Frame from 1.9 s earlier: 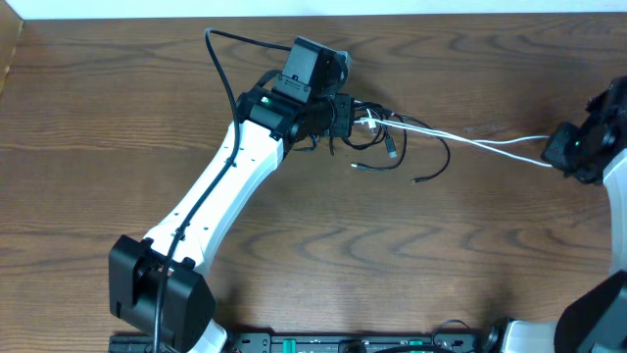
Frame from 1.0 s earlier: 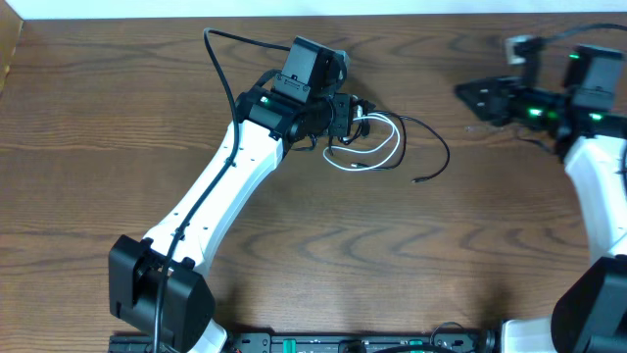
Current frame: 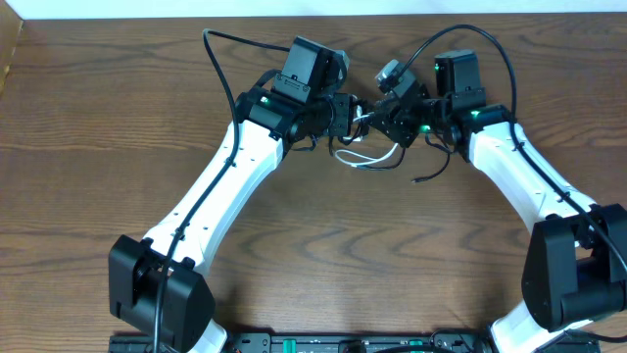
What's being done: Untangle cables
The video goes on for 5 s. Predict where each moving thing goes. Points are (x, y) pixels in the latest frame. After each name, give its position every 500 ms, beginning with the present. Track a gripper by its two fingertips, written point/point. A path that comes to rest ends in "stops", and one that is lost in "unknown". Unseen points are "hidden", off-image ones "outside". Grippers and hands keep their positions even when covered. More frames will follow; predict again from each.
white cable: (370, 139) (365, 138) (374, 137) (377, 135) (380, 134) (378, 131) (376, 126) (382, 126) (364, 122) (360, 122) (360, 124)
robot's right gripper: (367, 119)/(374, 110) (370, 110)/(370, 109) (429, 90)/(433, 87) (367, 110)/(381, 108) (377, 107)/(391, 111) (370, 102)/(380, 106) (369, 107)/(369, 107) (384, 106)/(384, 106) (432, 91)/(432, 91) (399, 96)/(409, 96) (357, 97)/(368, 98)

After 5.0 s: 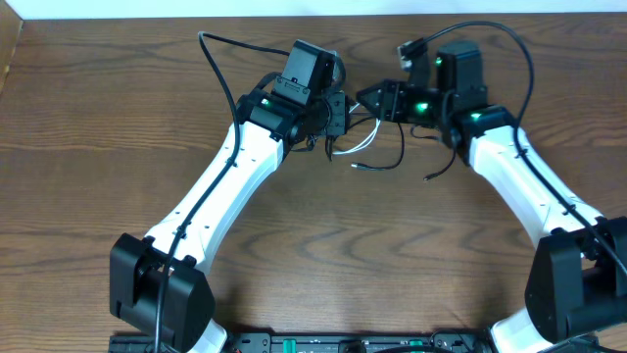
white cable: (360, 124) (360, 126) (360, 126) (369, 127) (373, 127) (389, 122) (399, 126) (412, 137) (394, 125) stops
black cable: (368, 134) (368, 134) (368, 134) (370, 136) (371, 136) (374, 133) (368, 132) (368, 130) (381, 118) stops
robot's left gripper: (337, 112)/(339, 112) (337, 114)/(339, 114) (344, 117)/(346, 117) (358, 124)/(360, 124) (360, 121)/(361, 121) (335, 114)/(337, 114) (330, 112)/(331, 112) (337, 108)/(339, 108) (353, 80)/(355, 80) (363, 74)/(365, 75) (364, 86)/(366, 86)
robot's right gripper: (357, 97)/(368, 98) (352, 108)/(363, 112) (350, 105)/(360, 109) (352, 101)/(359, 104) (356, 109)/(356, 109) (399, 100)/(399, 100) (429, 128)/(429, 128) (456, 140)/(473, 145) (426, 115)/(446, 104) (426, 97)/(444, 81) (396, 95)/(413, 77)

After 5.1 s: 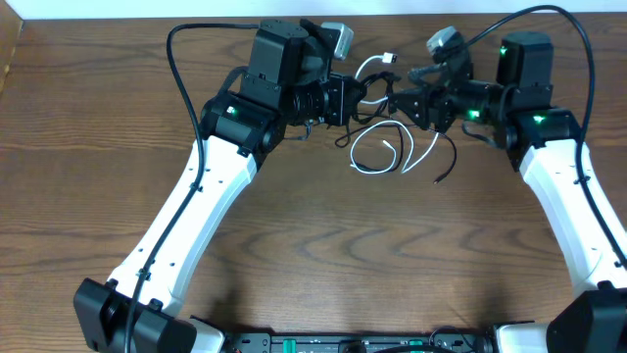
white cable: (393, 126) (394, 126) (393, 125) (392, 125) (392, 126) (391, 128) (386, 134) (380, 145) (379, 147) (382, 148) (400, 144)
black cable: (386, 120) (385, 120) (384, 120) (384, 120) (383, 122) (382, 126) (376, 142) (366, 147) (366, 148) (371, 151) (381, 161)
robot's left gripper: (363, 89)/(365, 89) (363, 89)/(365, 89) (363, 90)/(365, 89) (363, 90)/(365, 90) (363, 91)/(365, 91) (361, 93)/(363, 93) (354, 133)/(355, 133) (355, 145)/(358, 145) (354, 145)/(358, 145) (352, 145)/(360, 146) (348, 145)/(364, 146)
robot's right gripper: (390, 97)/(407, 79) (382, 97)/(397, 82) (386, 85)/(387, 84) (389, 86)/(389, 86) (395, 104)/(411, 97) (415, 105)/(415, 105) (422, 106)/(422, 106) (402, 121)/(416, 114) (387, 139)/(395, 134) (397, 135)/(397, 135) (423, 80)/(423, 80)

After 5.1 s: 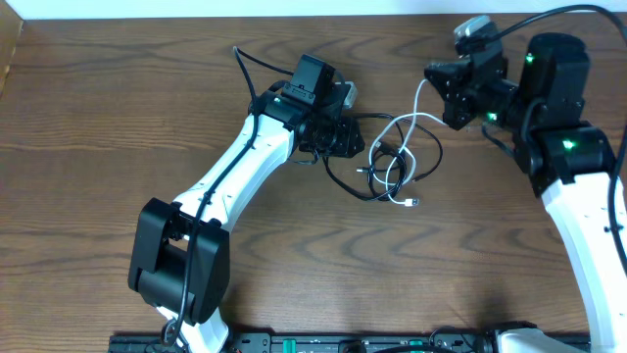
white cable: (405, 143) (406, 155) (407, 166) (408, 177) (413, 177) (459, 146) (489, 127) (492, 130) (493, 130) (492, 132) (470, 128)
black cable: (383, 163) (384, 164) (384, 166) (385, 168) (386, 166) (429, 151) (459, 142) (460, 143) (460, 143) (461, 142) (404, 145)
robot's left gripper: (348, 145)/(364, 146) (348, 145)/(364, 146) (348, 145)/(364, 146) (348, 145)/(364, 146) (348, 145)/(364, 146) (349, 144)/(364, 145) (379, 137)/(397, 141) (396, 168)/(416, 171) (394, 157)/(416, 158) (398, 151)/(403, 152) (343, 150)/(345, 150)
robot's right gripper: (426, 72)/(426, 72) (445, 43)/(445, 43) (423, 125)/(435, 123) (441, 169)/(455, 171) (442, 179)/(442, 179) (516, 95)/(516, 95) (510, 100)/(510, 100) (509, 103)/(509, 103) stops

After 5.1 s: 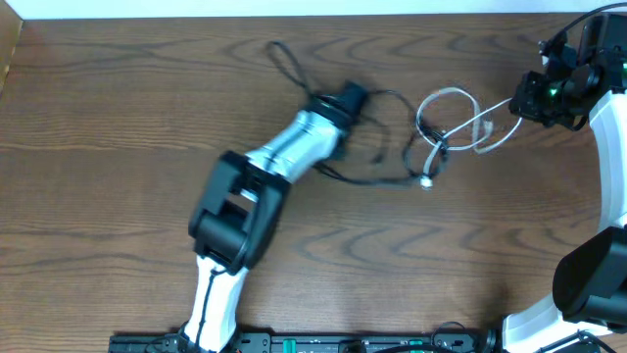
white cable: (464, 126) (464, 131) (461, 134) (455, 135) (454, 135) (454, 135) (454, 135) (453, 130) (453, 131) (457, 131) (448, 171)
black cable: (390, 146) (373, 142) (358, 139) (358, 139) (358, 139) (358, 139) (359, 138) (358, 142) (366, 151) (364, 147) (354, 140)
robot's left gripper: (314, 149)/(315, 149) (280, 152)/(281, 152) (284, 148)/(303, 148) (352, 119)/(381, 122) (378, 125)/(402, 134) (381, 133)/(400, 143) (389, 141)/(398, 146) (389, 153)/(391, 153) (398, 173)/(400, 174) (392, 163)/(393, 164) (376, 151)/(377, 152)
robot's right gripper: (512, 103)/(512, 103) (531, 115)/(531, 115) (497, 119)/(497, 119) (478, 122)/(478, 122) (477, 122)/(477, 122) (477, 122)/(477, 122) (477, 121)/(477, 121) (475, 97)/(475, 97) (490, 85)/(490, 85) (505, 102)/(505, 102) (537, 119)/(537, 119)

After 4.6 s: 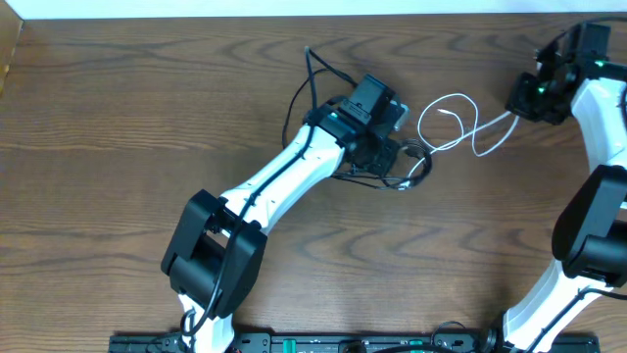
white cable: (458, 130) (449, 174) (451, 187) (446, 180) (441, 176) (438, 173) (436, 170) (433, 169) (430, 167) stops
black cable: (363, 146) (357, 142) (367, 146) (355, 140) (351, 137) (350, 136) (349, 132) (348, 133) (348, 133) (348, 133) (347, 127)
robot's left gripper: (387, 160)/(389, 161) (376, 151)/(377, 152) (389, 154)/(391, 154) (373, 138)/(374, 138) (369, 135)/(370, 135) (366, 133)/(367, 133) (365, 130)/(366, 130) (366, 130)/(367, 130) (366, 130)/(366, 130) (366, 130)/(367, 130) (365, 121)/(366, 120)
robot's right gripper: (513, 106)/(513, 106) (534, 117)/(534, 117) (441, 130)/(450, 126) (415, 138)/(421, 129) (410, 136)/(410, 135) (410, 141)/(413, 135) (410, 140)/(413, 135) (438, 117)/(438, 117) (477, 115)/(477, 115) (416, 128)/(423, 122) (408, 133)/(416, 125)

